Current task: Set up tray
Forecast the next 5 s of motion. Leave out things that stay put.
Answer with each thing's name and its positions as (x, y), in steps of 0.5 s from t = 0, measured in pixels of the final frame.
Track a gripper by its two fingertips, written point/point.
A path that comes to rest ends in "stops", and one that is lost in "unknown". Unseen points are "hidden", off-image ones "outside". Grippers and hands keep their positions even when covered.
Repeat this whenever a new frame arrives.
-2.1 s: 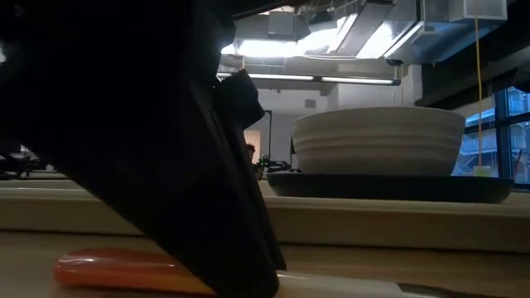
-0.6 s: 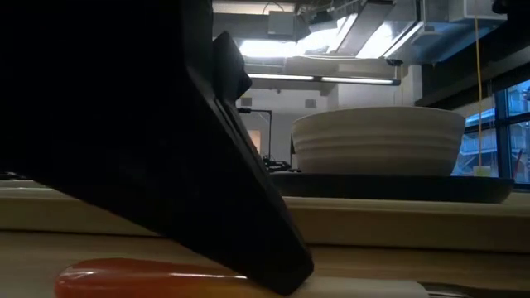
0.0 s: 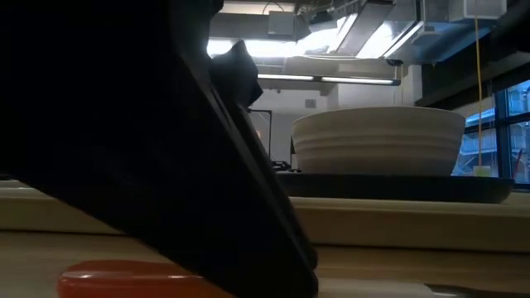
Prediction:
knife with orange and white handle: (298, 290) (291, 290) (284, 290) (282, 292) (282, 294) (284, 296) hidden (195, 291) (188, 293) (123, 296) (68, 296)
left gripper: (302, 296)/(311, 265) (297, 296)/(305, 266) (292, 296)/(298, 266) (292, 296)/(299, 268) (295, 296)/(303, 271) (284, 296)/(305, 277) (128, 296)/(193, 285) (28, 296)/(107, 286) (16, 296)/(83, 282) (3, 296)/(33, 281) (0, 296)/(4, 280)

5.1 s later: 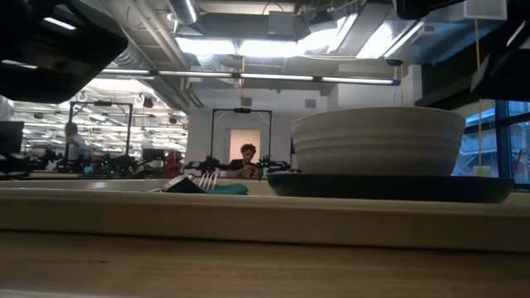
knife with orange and white handle: (58, 296) (149, 295) hidden hidden hidden hidden hidden hidden hidden hidden hidden
left gripper: (0, 296)/(0, 280) (0, 296)/(12, 280) (0, 296)/(28, 282) (0, 296)/(42, 286) (0, 296)/(53, 293) (0, 296)/(54, 296) (0, 296)/(33, 296) (0, 296)/(12, 296) (0, 296)/(0, 296) stops
right gripper: outside outside outside (528, 296)/(489, 294) outside outside outside outside (528, 296)/(528, 288) (528, 296)/(528, 294) outside

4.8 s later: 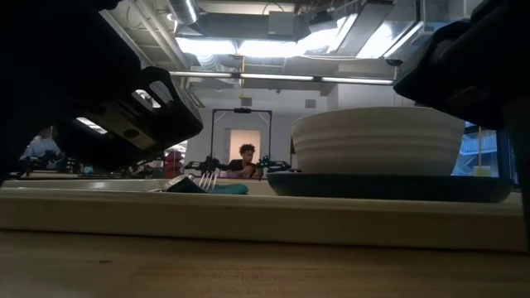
left gripper: (0, 296)/(0, 296) (0, 296)/(19, 296) (0, 296)/(25, 295) (0, 296)/(0, 289) (0, 296)/(0, 288) (0, 296)/(0, 296) (0, 296)/(0, 296) (0, 296)/(0, 296) (0, 296)/(0, 296) (0, 296)/(0, 290) (0, 296)/(0, 264)

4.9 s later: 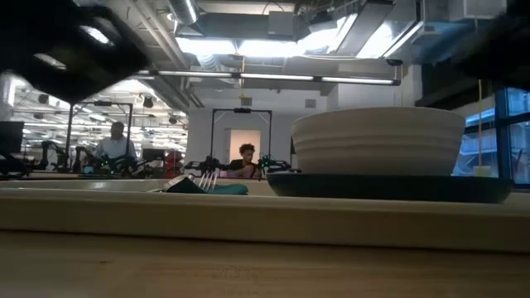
knife with orange and white handle: hidden hidden hidden hidden (240, 132) (211, 86) (247, 48) (229, 93) (212, 113) (211, 146) (213, 166)
left gripper: (0, 296)/(0, 257) (0, 296)/(0, 294) (0, 296)/(0, 296) (0, 246)/(0, 240) (0, 158)/(0, 143) (37, 73)/(51, 63) (182, 42)/(185, 35) (199, 91)/(210, 84) (210, 117)/(216, 107) (210, 151)/(218, 141) (211, 171)/(222, 163)

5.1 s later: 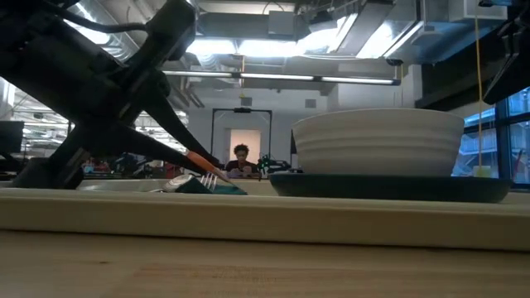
knife with orange and white handle: (213, 170) (212, 171) (198, 178) (192, 177) (185, 172) (189, 188) stops
left gripper: (211, 175)/(223, 167) (210, 176)/(223, 168) (183, 181)/(197, 171) (175, 179)/(191, 170) (161, 167)/(173, 157) (179, 158)/(190, 148) (210, 133)/(219, 124) (233, 147)/(239, 142) (245, 160)/(250, 157) (250, 179)/(255, 176) (251, 186)/(256, 182)
right gripper: (489, 104)/(484, 99) (489, 104)/(484, 99) (489, 104)/(484, 99) (490, 105)/(485, 100) (494, 107)/(489, 102) (492, 106)/(487, 101) (475, 101)/(470, 97) (445, 99)/(440, 94) (429, 102)/(424, 97) (421, 100)/(416, 95) (410, 95)/(405, 90)

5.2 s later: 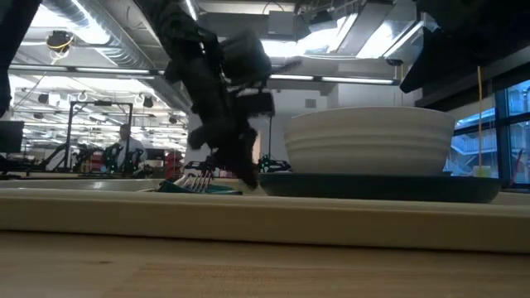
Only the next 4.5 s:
knife with orange and white handle: (189, 190) (187, 190) (181, 189) (177, 189) stops
beige tray: (259, 214) (258, 214) (252, 212) stops
white ribbed bowl: (369, 142) (367, 142) (355, 143) (351, 143) stops
dark teal plate: (379, 188) (378, 188) (363, 187) (358, 186) stops
fork with teal handle: (195, 185) (193, 185) (188, 184) (184, 184) stops
spoon with teal handle: (173, 185) (172, 185) (166, 184) (162, 184) stops
left gripper: (251, 189)/(257, 185) (246, 196)/(252, 192) (238, 196)/(244, 192) (229, 194)/(235, 191) (225, 194)/(230, 190) (224, 186)/(230, 183) (194, 169)/(201, 167) (151, 153)/(164, 153) (145, 162)/(165, 162) (140, 189)/(162, 187)

